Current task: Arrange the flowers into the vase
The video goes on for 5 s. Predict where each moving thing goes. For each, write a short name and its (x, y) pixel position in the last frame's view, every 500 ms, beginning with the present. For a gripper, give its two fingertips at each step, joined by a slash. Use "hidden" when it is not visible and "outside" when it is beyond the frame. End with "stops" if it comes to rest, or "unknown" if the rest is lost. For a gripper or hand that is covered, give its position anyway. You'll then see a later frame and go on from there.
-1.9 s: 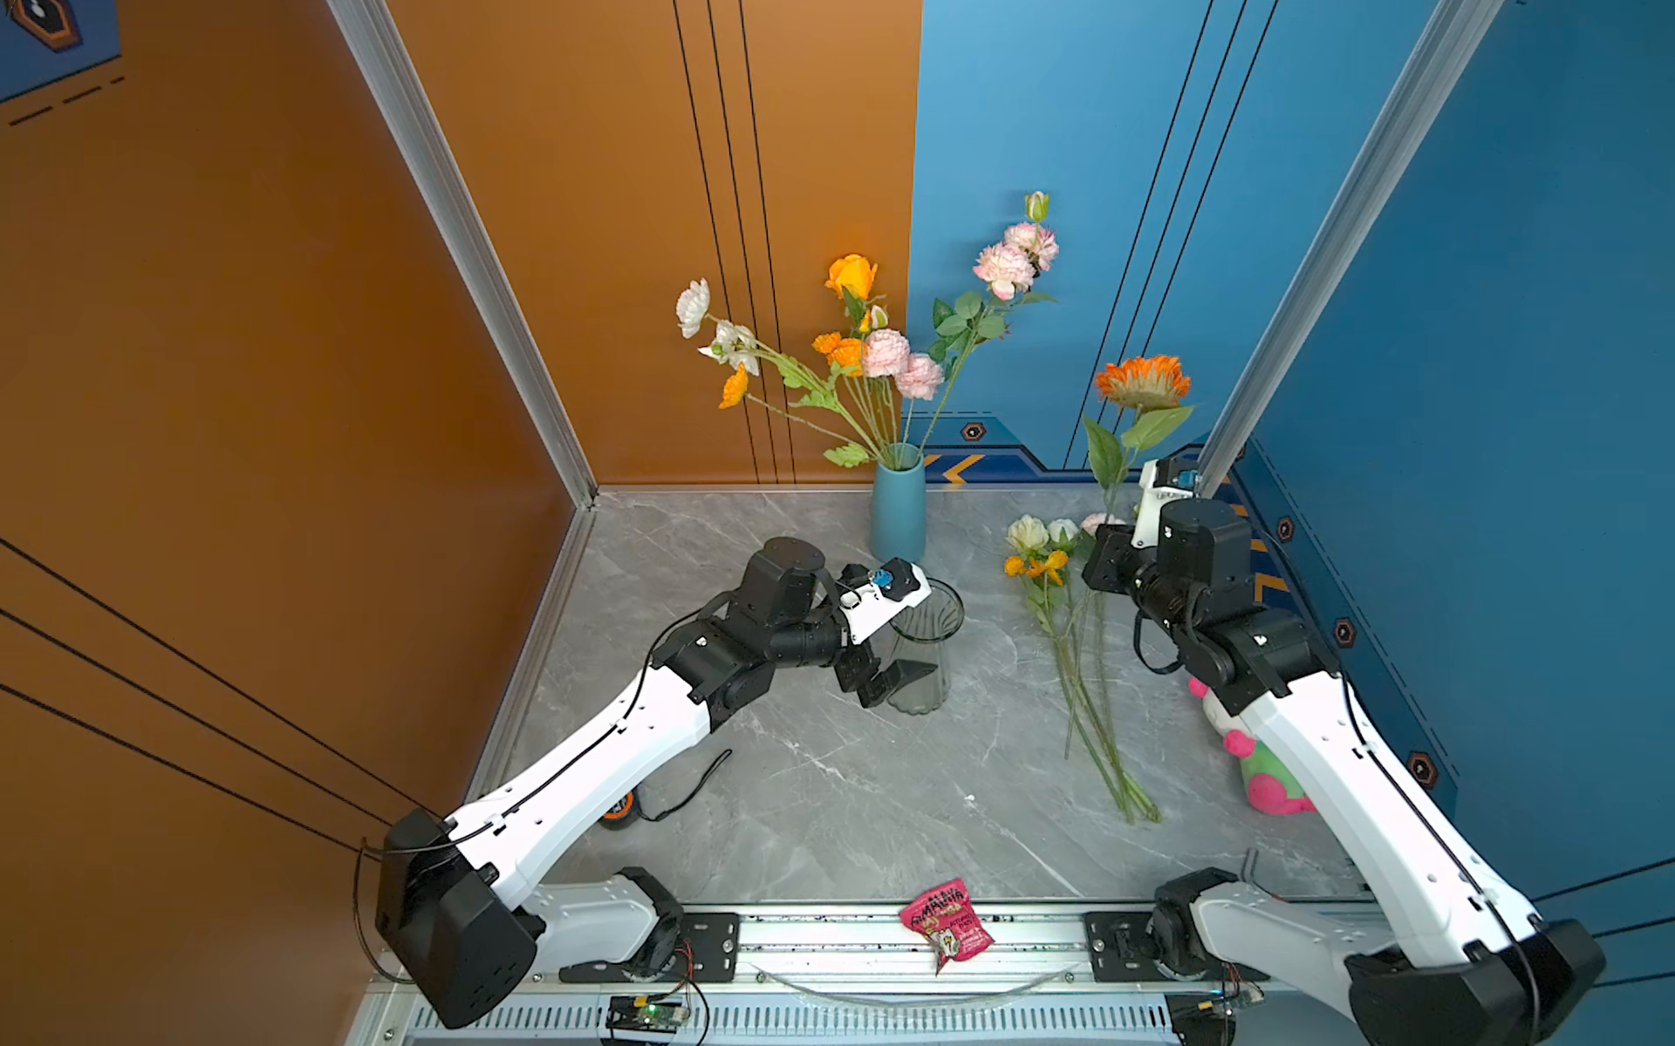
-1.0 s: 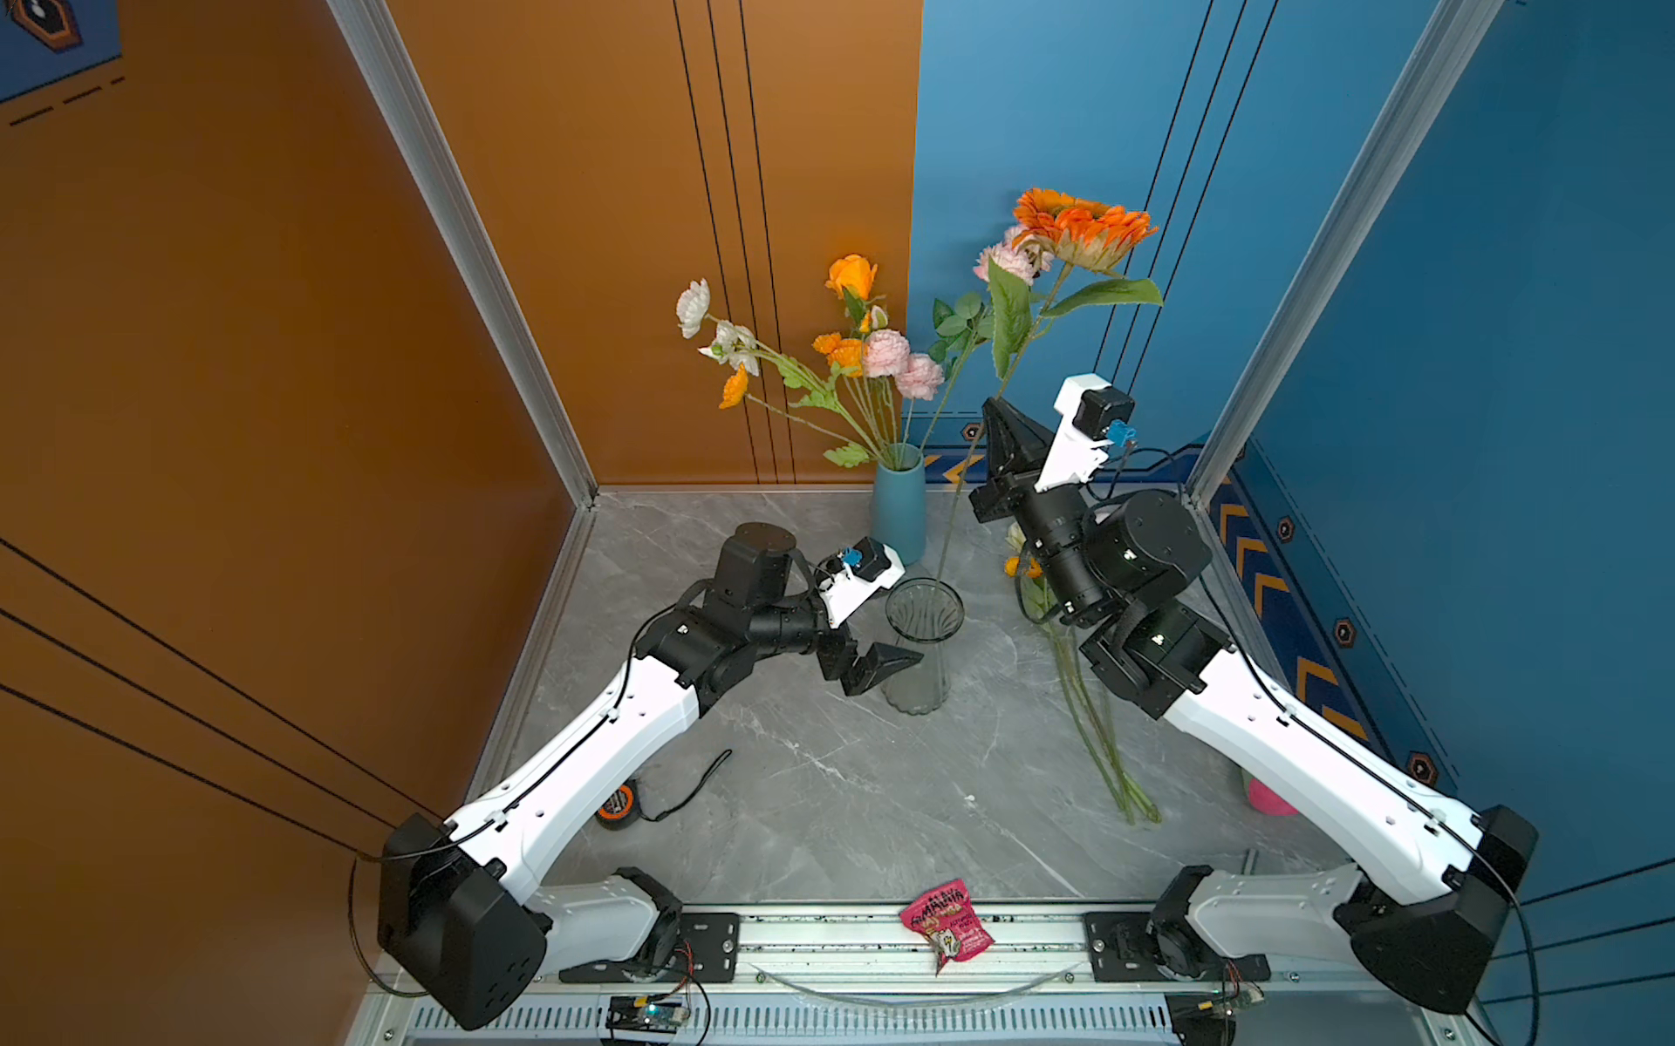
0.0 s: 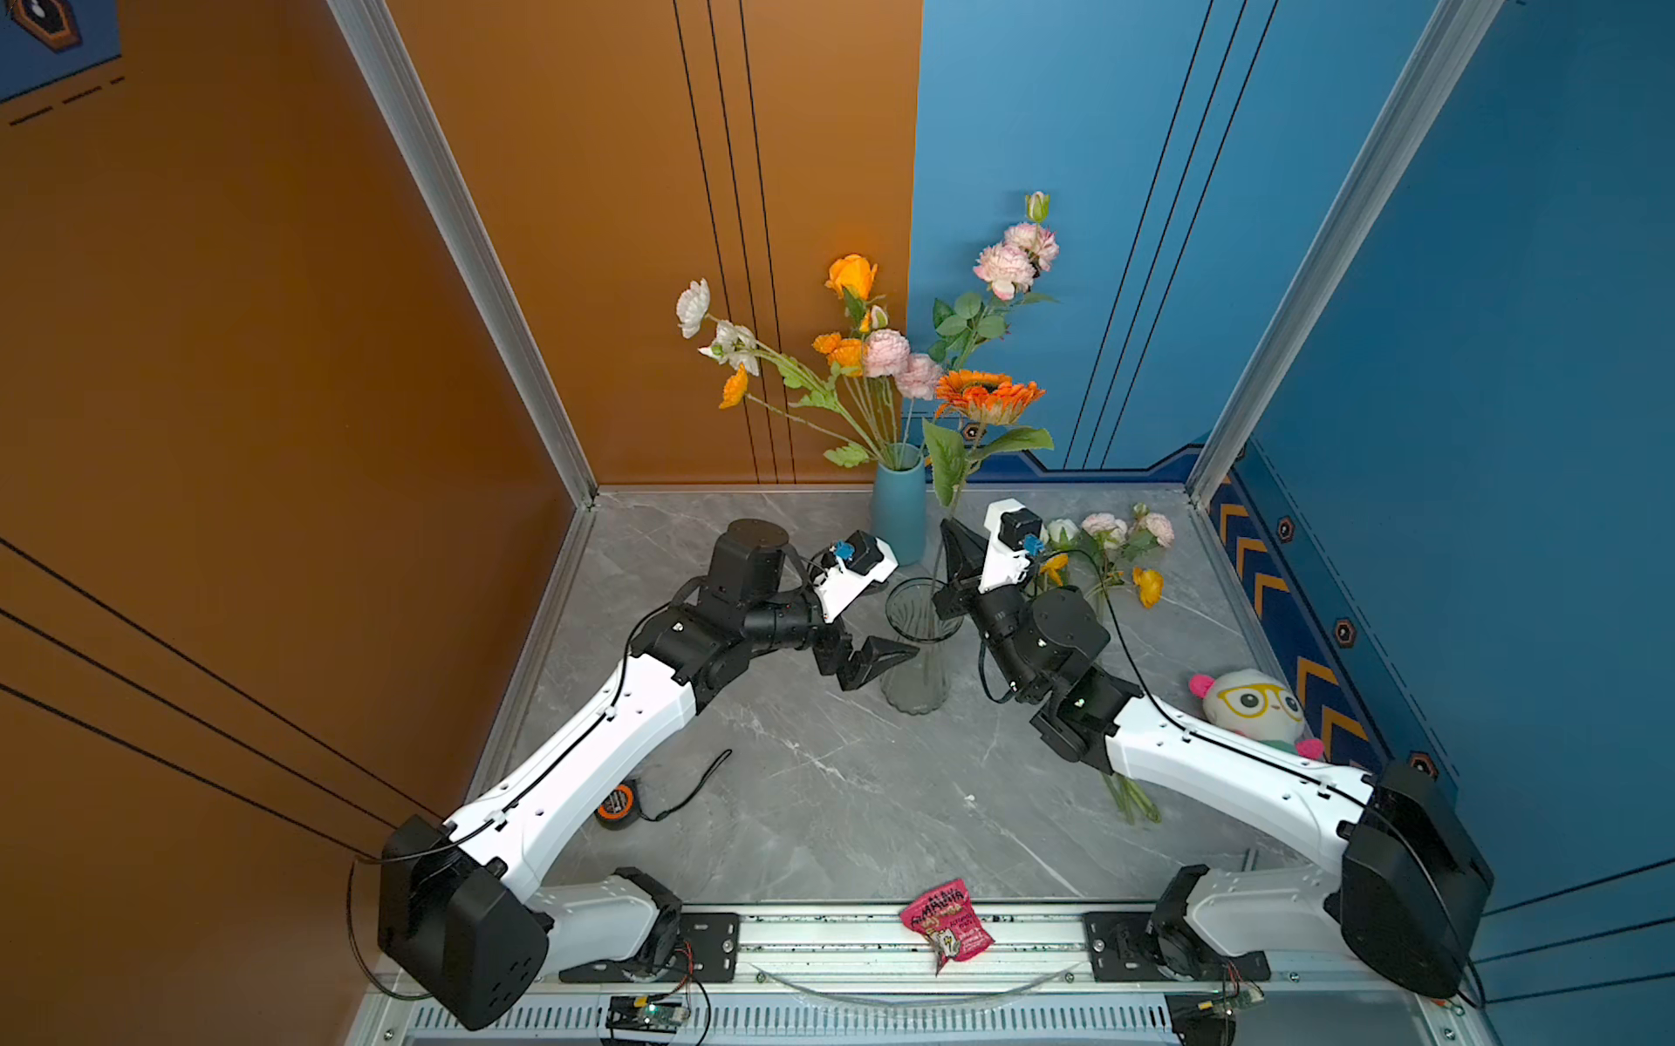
orange sunflower with stem: (960, 497) (957, 516) (963, 533) (951, 514) stops
yellow poppy sprig: (1081, 654) (1081, 654) (1081, 654) (1081, 654) (1081, 654) (1081, 654) (1081, 654) (1081, 654) (1085, 656) (1090, 656) (1077, 612)
robot's left gripper: (886, 587)/(914, 650) (886, 586)/(915, 650) (886, 587)/(915, 650) (887, 588)/(915, 651) (893, 591)/(921, 656) (950, 644)/(977, 720) stops
robot's right gripper: (945, 522)/(948, 521) (931, 549)/(934, 548) (926, 563)/(939, 560) (917, 577)/(973, 568) (1003, 601)/(1054, 602) (1114, 655)/(1138, 664) (1067, 665)/(1084, 669) (1071, 672)/(1085, 675) (1067, 681)/(1080, 684) (1065, 682)/(1069, 682) (1052, 633)/(1056, 633)

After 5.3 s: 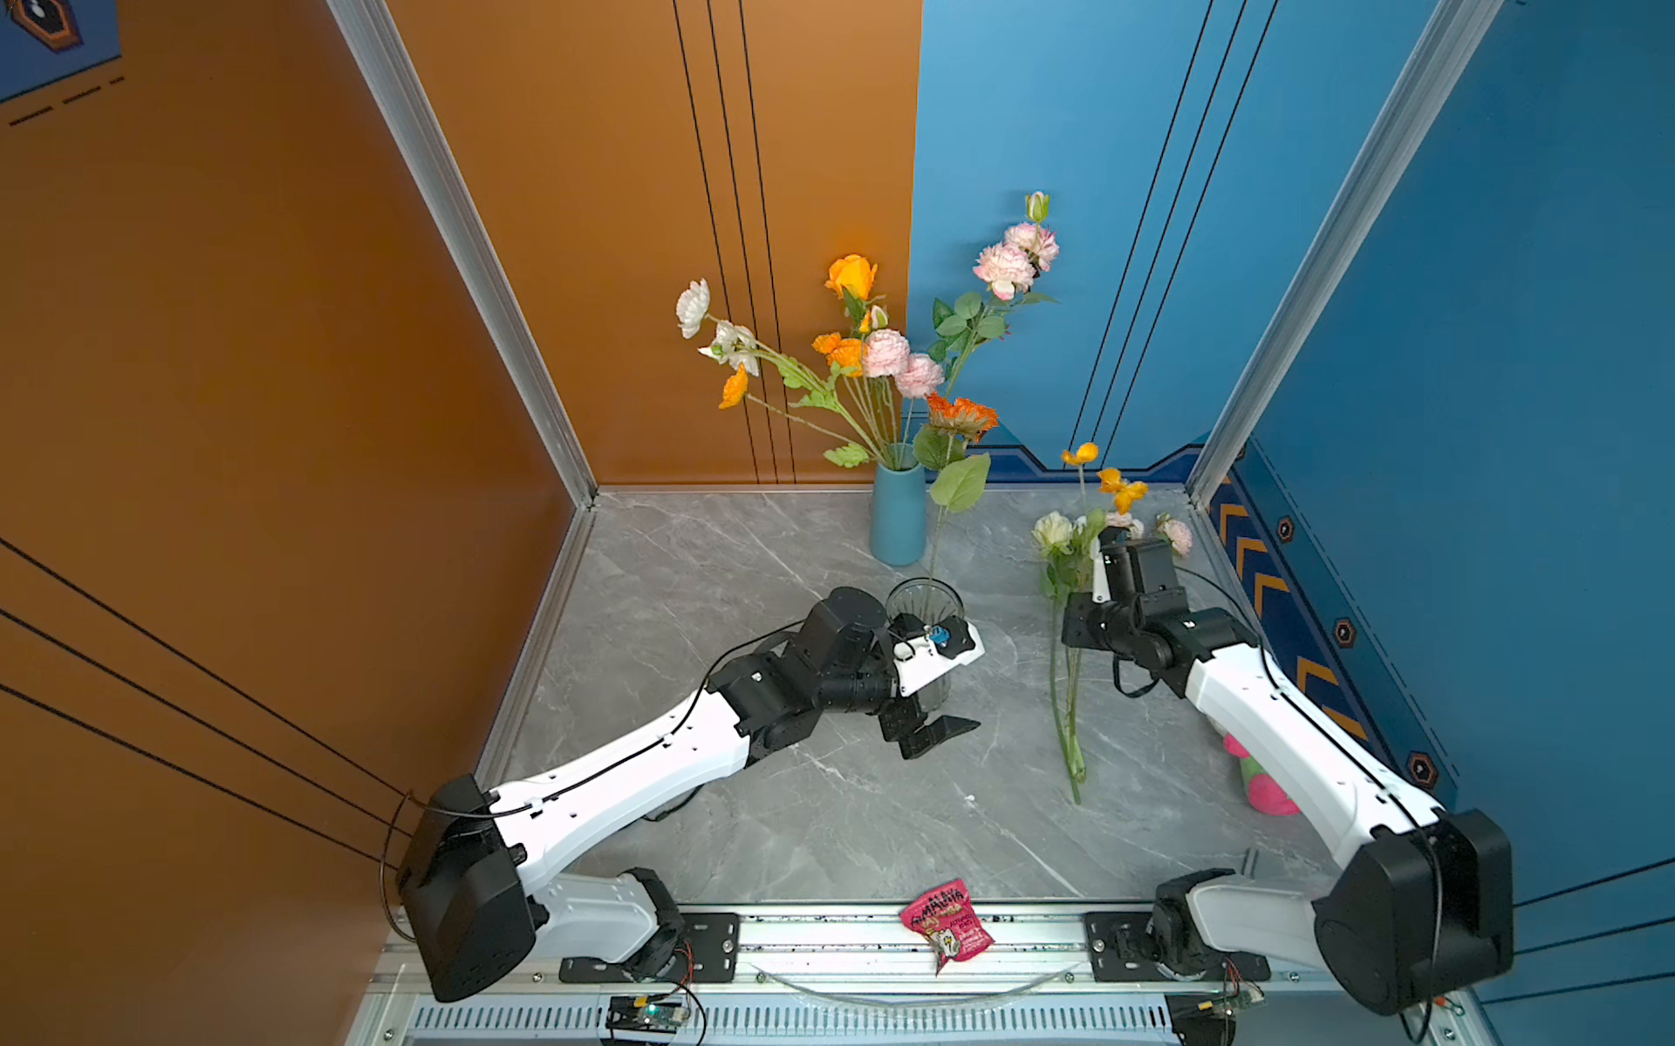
yellow poppy sprig: (1089, 581) (1081, 557) (1115, 531) (1149, 505) (1179, 476) (1153, 410) (1098, 442) (1042, 474) (1011, 510) (1013, 545) (1008, 547)
robot's left gripper: (950, 649)/(976, 725) (950, 650)/(976, 726) (950, 650)/(976, 726) (950, 650)/(975, 727) (950, 651)/(974, 728) (886, 589)/(919, 664) (844, 554)/(884, 620) (847, 557)/(885, 622) stops
robot's right gripper: (1074, 614)/(1077, 615) (1064, 589)/(1067, 591) (1062, 595)/(1064, 597) (1069, 565)/(1071, 566) (1121, 543)/(1123, 544) (1073, 496)/(1076, 496) (1018, 500)/(1022, 500) (986, 536)/(989, 536) (950, 575)/(954, 575) (950, 585)/(965, 588) (937, 590)/(970, 596)

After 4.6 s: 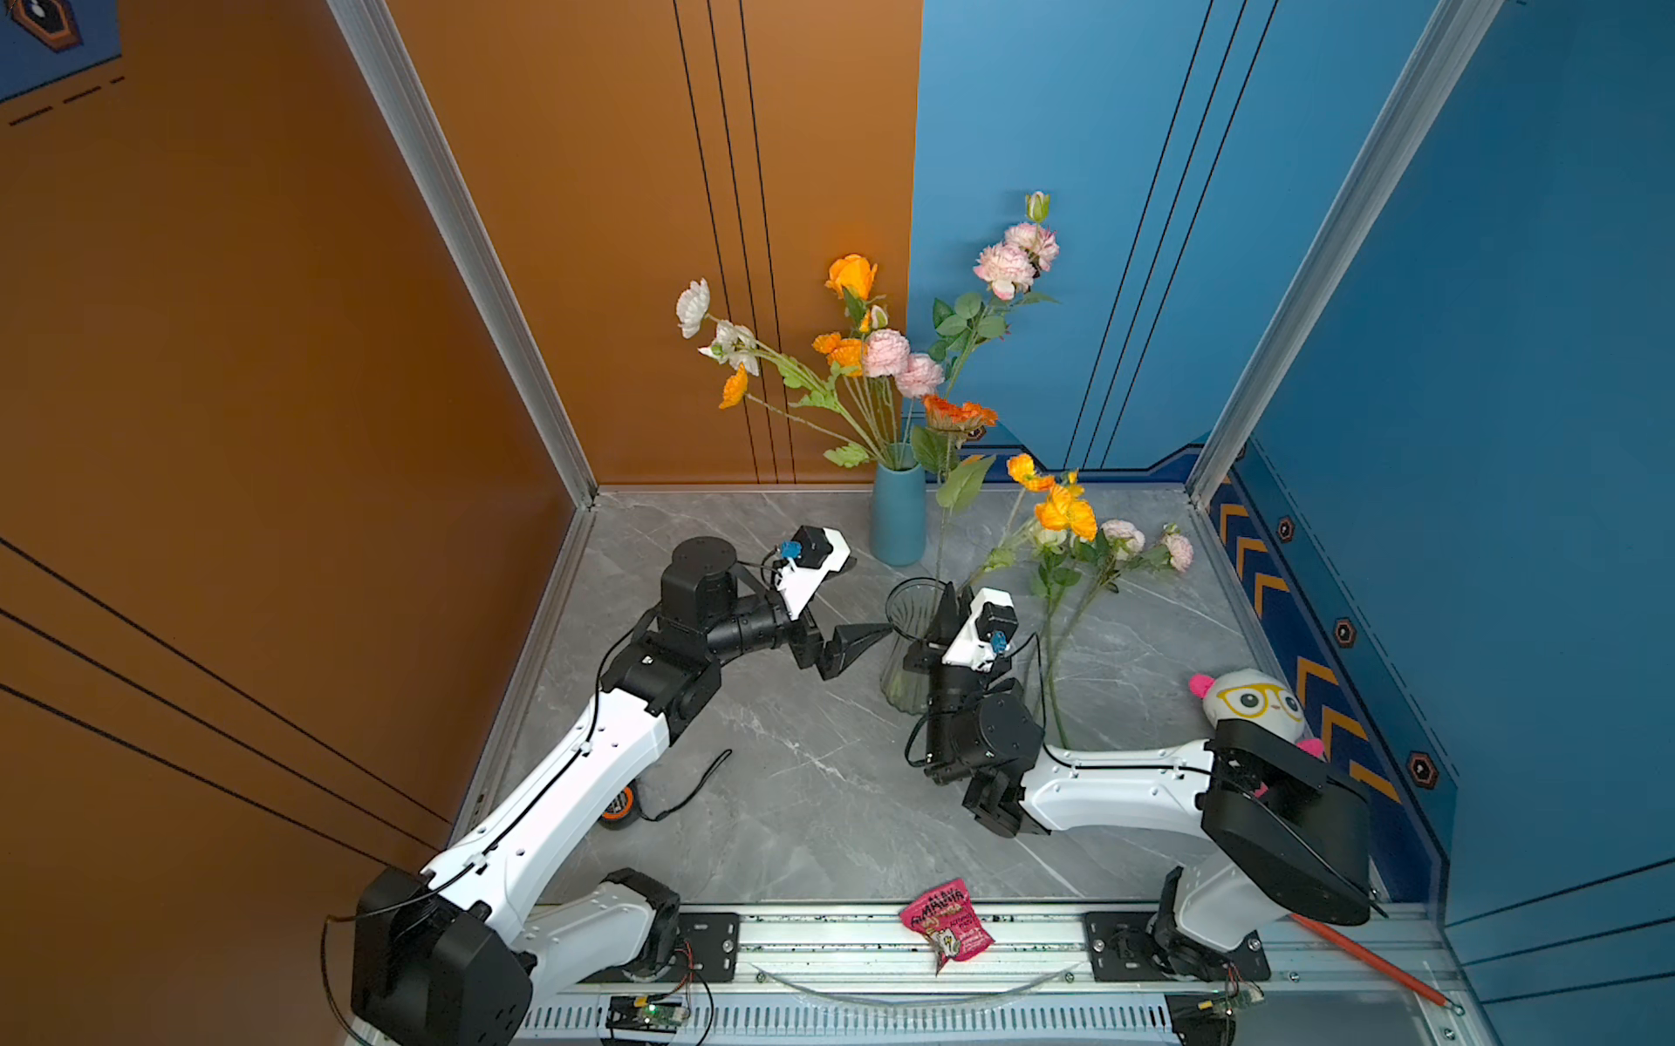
pink peony sprig: (1094, 617) (1094, 617) (1094, 617) (1094, 617) (1094, 617) (1094, 617) (1094, 617) (1101, 611) (1138, 580) (1175, 549) (1159, 403)
robot's left gripper: (855, 564)/(890, 626) (856, 563)/(891, 625) (856, 561)/(892, 622) (894, 584)/(927, 647) (952, 664)/(974, 740) (947, 669)/(968, 744) (947, 668)/(968, 744) (948, 668)/(968, 745) (947, 668)/(967, 745) (928, 641)/(950, 720) (873, 581)/(904, 655)
robot's right gripper: (949, 585)/(965, 589) (935, 591)/(974, 598) (976, 595)/(1024, 603) (1038, 641)/(1077, 649) (1105, 668)/(1129, 683) (1080, 656)/(1095, 669) (1059, 636)/(1072, 648) (1058, 634)/(1066, 641) (1062, 636)/(1064, 638) (1117, 602)/(1120, 605) (1154, 511)/(1158, 512)

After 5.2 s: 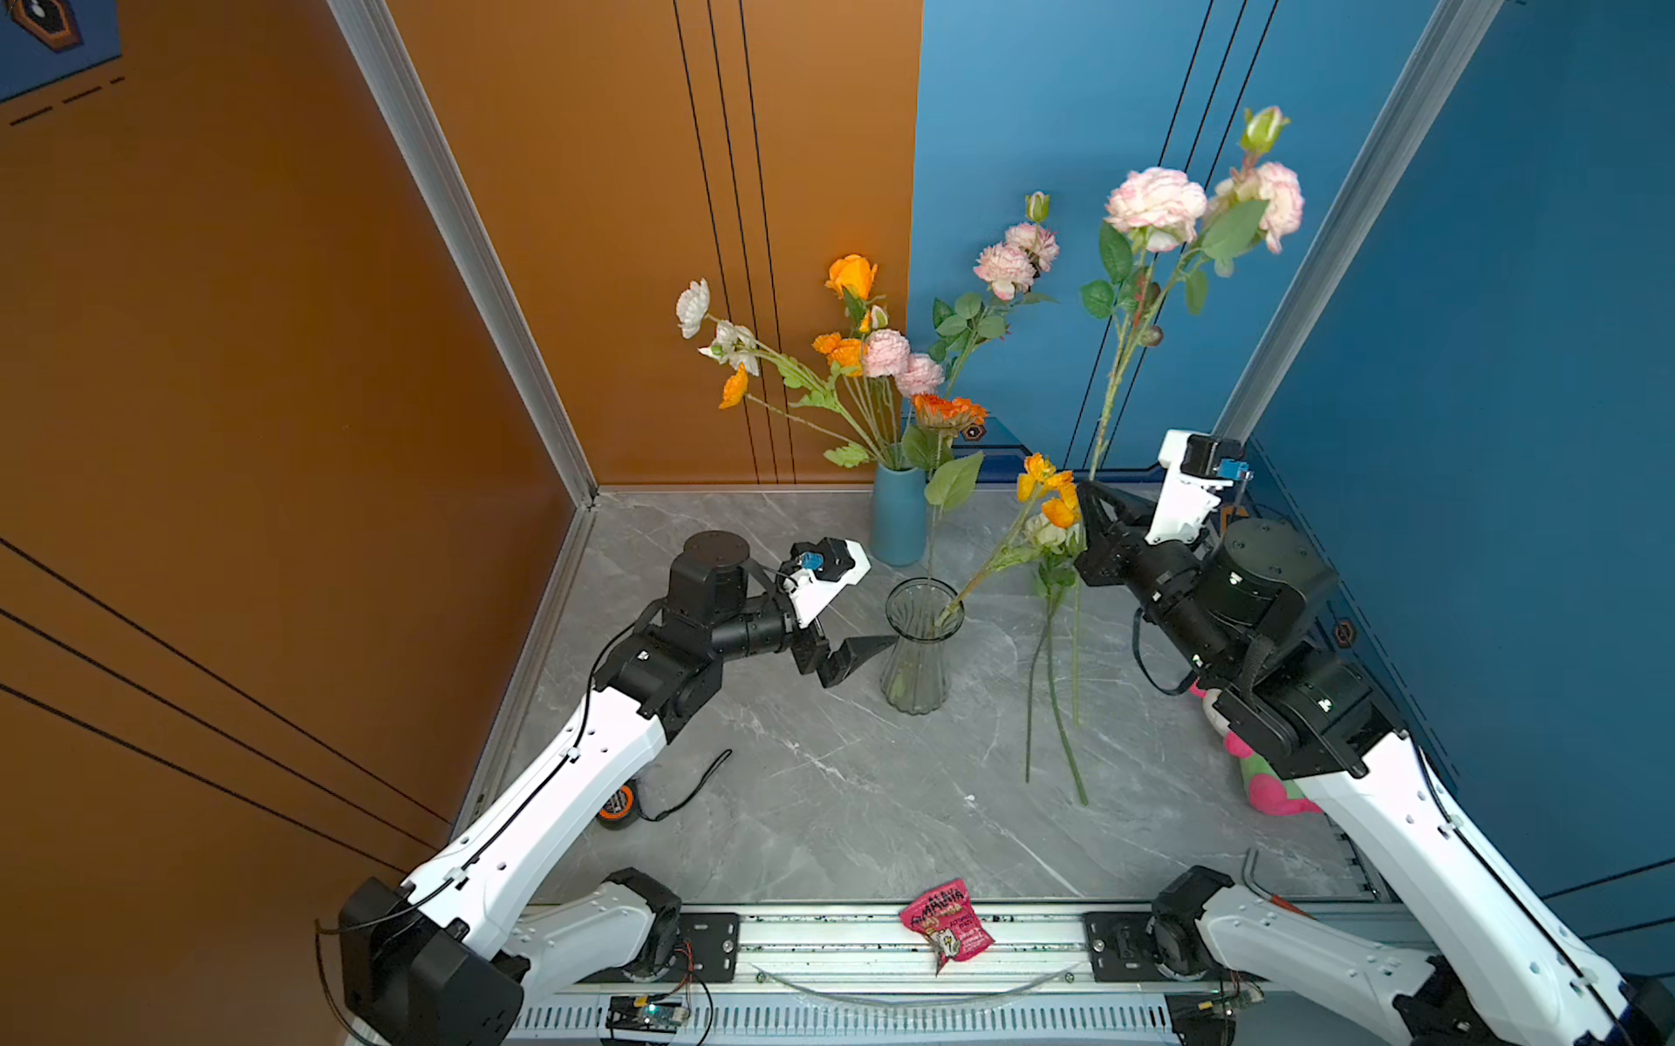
pink peony sprig: (1152, 335) (993, 268) (962, 265) (944, 318) (911, 395) (906, 436) (888, 456) (857, 459) (848, 463) stops
robot's left gripper: (862, 568)/(895, 639) (854, 560)/(887, 628) (836, 541)/(872, 606) (837, 540)/(873, 604) (837, 541)/(873, 604) (835, 540)/(870, 603) (836, 540)/(871, 602) (836, 541)/(871, 603) (840, 543)/(873, 605) (905, 597)/(932, 668) (954, 658)/(970, 739)
robot's right gripper: (1083, 485)/(1087, 485) (944, 449)/(948, 448) (908, 443)/(912, 442) (888, 494)/(892, 492) (887, 527)/(890, 525) (892, 554)/(895, 552) (891, 574)/(900, 570) (888, 580)/(898, 577) (902, 578)/(927, 570) (972, 584)/(1041, 573) (1100, 625)/(1147, 647)

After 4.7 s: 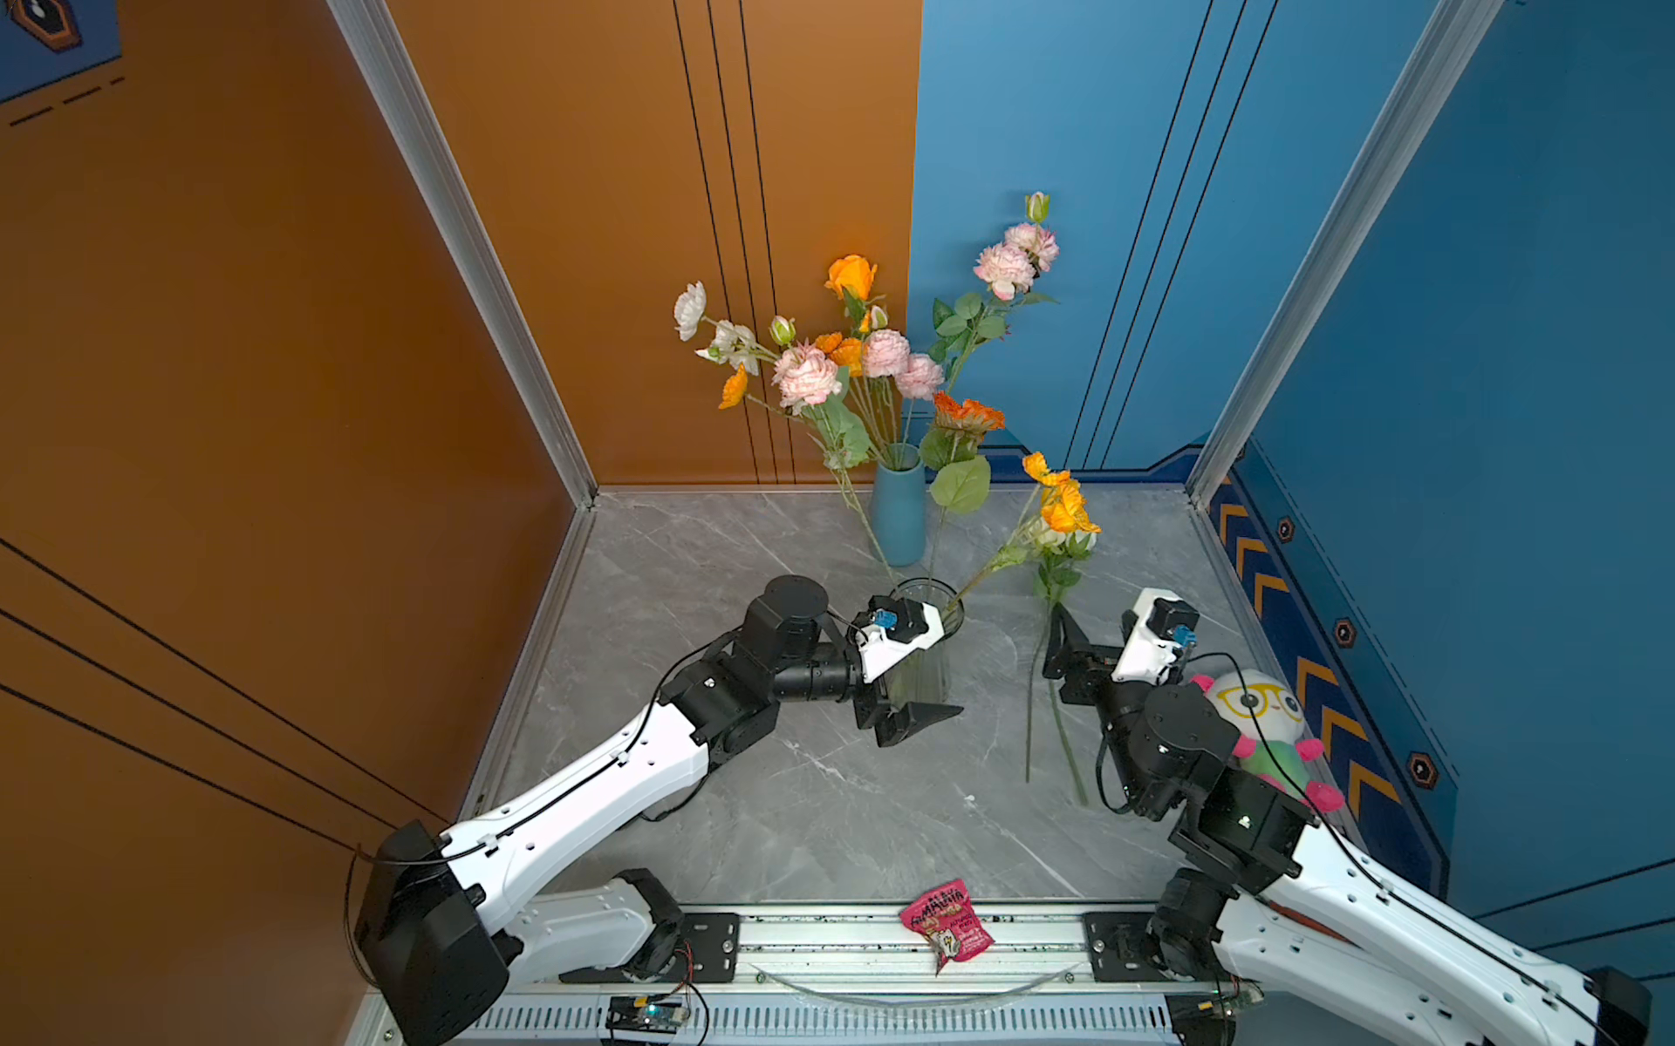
white rose with bare stem: (1050, 633) (1050, 633) (1050, 633) (1050, 633) (1050, 633) (1050, 633) (1076, 589) (1178, 508) (1076, 425) (981, 380) (958, 379)
robot's left gripper: (938, 629)/(959, 709) (959, 673)/(972, 754) (959, 679)/(970, 761) (958, 679)/(969, 760) (958, 679)/(969, 760) (957, 682)/(968, 763) (953, 685)/(963, 767) (895, 620)/(916, 700) (842, 565)/(875, 636) stops
robot's right gripper: (1056, 607)/(1122, 615) (1068, 648)/(1097, 667) (1032, 637)/(1047, 651) (1030, 634)/(1044, 647) (1030, 634)/(1044, 645) (1037, 638)/(1040, 640) (1059, 602)/(1061, 604) (1134, 569)/(1137, 570) (1044, 524)/(1048, 523) (947, 483)/(950, 481) (923, 478)/(926, 477)

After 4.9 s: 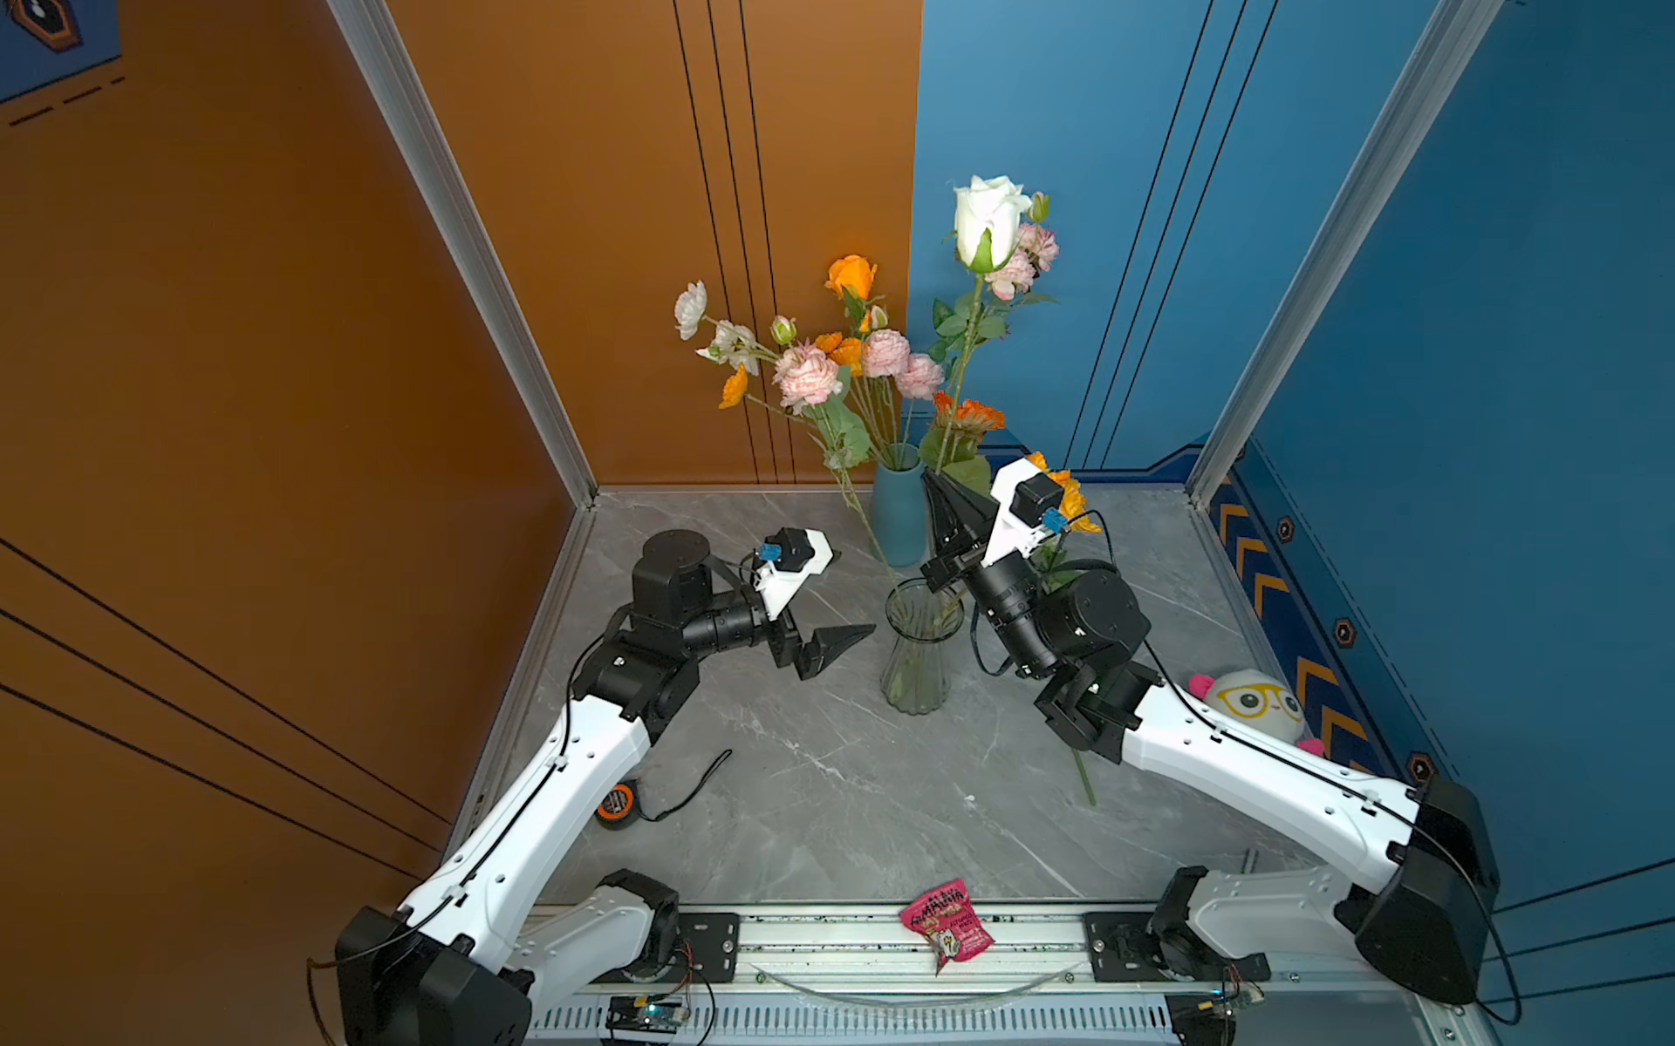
white rose with bare stem: (963, 369) (938, 421) (912, 473) (889, 514) (837, 549) (830, 560) stops
robot's left gripper: (839, 557)/(871, 626) (838, 556)/(870, 625) (838, 556)/(870, 624) (840, 557)/(871, 625) (842, 559)/(872, 626) (861, 570)/(888, 639) (932, 618)/(952, 696) (950, 668)/(966, 747) stops
robot's right gripper: (927, 473)/(930, 472) (903, 525)/(906, 524) (892, 558)/(895, 556) (891, 576)/(898, 573) (895, 587)/(904, 581) (921, 586)/(958, 571) (1088, 606)/(1133, 618) (1062, 643)/(1090, 653) (1044, 621)/(1063, 628) (1041, 617)/(1058, 624) (1041, 617)/(1049, 620)

